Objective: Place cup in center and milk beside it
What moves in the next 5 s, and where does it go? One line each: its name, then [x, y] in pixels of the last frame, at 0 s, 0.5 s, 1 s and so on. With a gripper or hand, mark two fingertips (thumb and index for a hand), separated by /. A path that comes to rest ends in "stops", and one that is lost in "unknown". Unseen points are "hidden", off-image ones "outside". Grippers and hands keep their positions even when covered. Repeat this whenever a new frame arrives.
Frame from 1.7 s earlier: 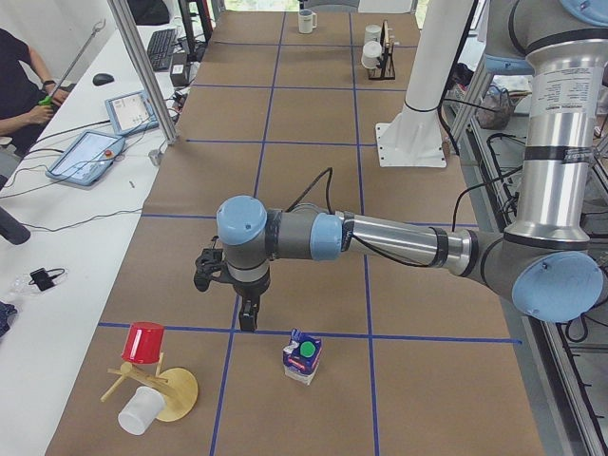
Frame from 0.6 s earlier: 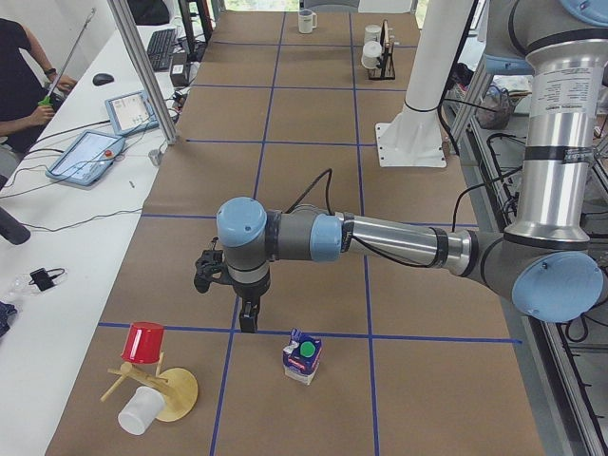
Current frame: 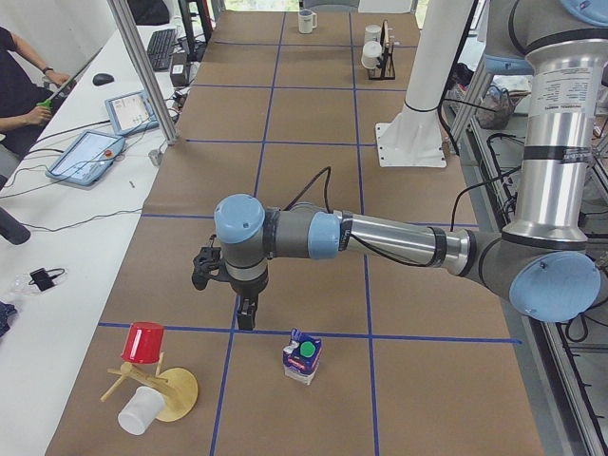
white mug: [307, 21] [307, 21] [307, 21] [307, 21] [307, 21] [307, 21] [307, 21] [307, 21] [307, 21] [302, 22] [286, 17]
left gripper (near arm): [245, 330]/[247, 323] [244, 328]/[247, 321] [243, 330]/[246, 323] [242, 335]/[245, 328] [241, 341]/[244, 333] stops
right gripper (far arm): outside outside outside outside outside outside outside [304, 19]/[303, 15] [305, 23]/[304, 18] [301, 22]/[300, 18] [285, 16]/[284, 12]
human hand on the left: [47, 108]/[51, 114] [45, 110]/[51, 115] [45, 112]/[50, 117] [45, 115]/[50, 120] [45, 118]/[50, 122] stops

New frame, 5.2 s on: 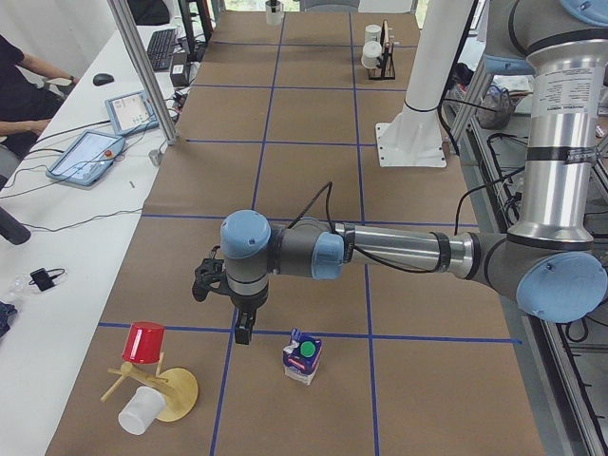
white mug: [275, 13] [266, 40] [258, 67] [256, 95] [257, 109] [259, 118] [261, 126] stops
left gripper (near arm): [242, 344]/[244, 337] [243, 345]/[245, 339] [243, 346]/[246, 340] [244, 349]/[246, 343] [244, 352]/[246, 345] [244, 354]/[247, 347] [244, 356]/[247, 349] [248, 346]/[251, 339] [260, 340]/[264, 333] [273, 348]/[279, 341] [281, 363]/[288, 355]
right gripper (far arm): [274, 11]/[273, 8] [263, 39]/[263, 34] [253, 66]/[254, 61] [251, 94]/[251, 89] [252, 109]/[252, 104] [253, 118]/[253, 112] [255, 126]/[255, 121] [248, 113]/[248, 109] [244, 77]/[244, 74] [249, 46]/[250, 43] [258, 32]/[257, 29]

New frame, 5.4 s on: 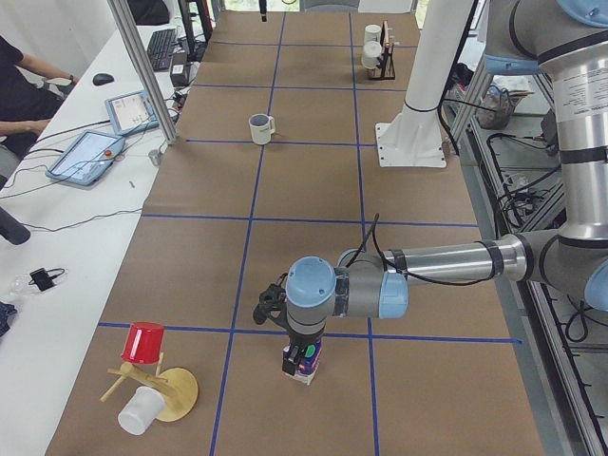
blue milk carton with green cap: [302, 357] [302, 357] [302, 357] [302, 357] [302, 357] [303, 358] [304, 359] [299, 348] [286, 306] [269, 243] [251, 181]
left gripper (near arm): [288, 373]/[295, 365] [287, 377]/[294, 368] [287, 375]/[294, 367] [288, 373]/[294, 365] [287, 369]/[294, 361] [285, 370]/[292, 362] [284, 371]/[290, 363] [278, 357]/[285, 350] [267, 309]/[273, 303] [254, 240]/[257, 235] [240, 171]/[242, 167]
right gripper (far arm): [264, 22]/[263, 19] [273, 22]/[273, 19] [275, 21]/[275, 18] [277, 20]/[277, 17] [282, 19]/[282, 16] [285, 19]/[285, 16] [289, 18]/[289, 15] stops

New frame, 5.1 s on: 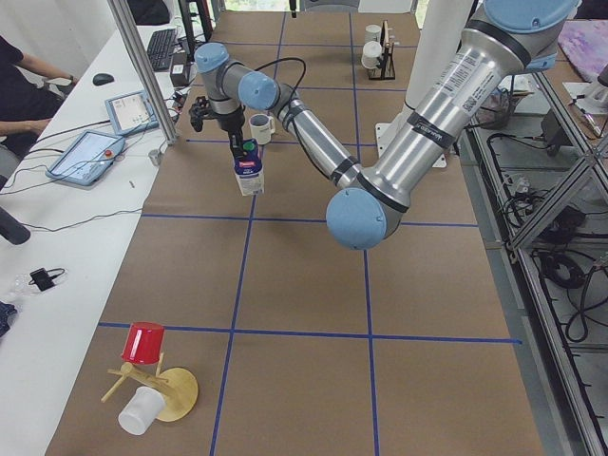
blue milk carton with green cap: [248, 168] [252, 157] [256, 145] [257, 138] stops
left gripper (near arm): [237, 157]/[238, 153] [242, 146]/[243, 142] [247, 135]/[248, 132] [250, 128]/[250, 125] [250, 125]/[250, 122] [251, 123]/[251, 120] [245, 124]/[245, 121] [239, 126]/[239, 122] [242, 181]/[242, 176] [246, 246]/[247, 241] [250, 308]/[252, 302]

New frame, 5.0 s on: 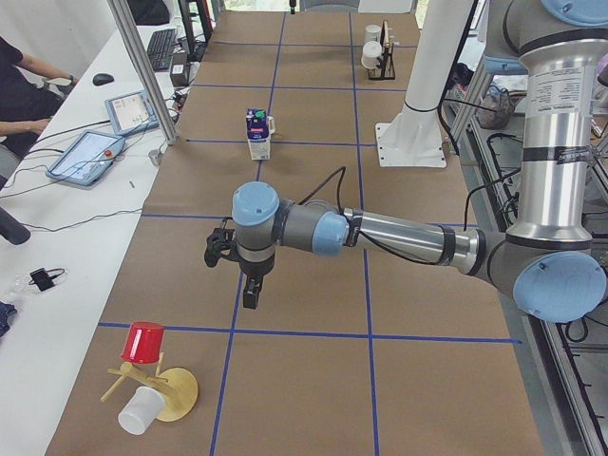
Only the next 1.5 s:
left gripper (near arm): [250, 308]/[252, 301] [254, 317]/[255, 311] [257, 327]/[259, 320] [260, 334]/[261, 328]

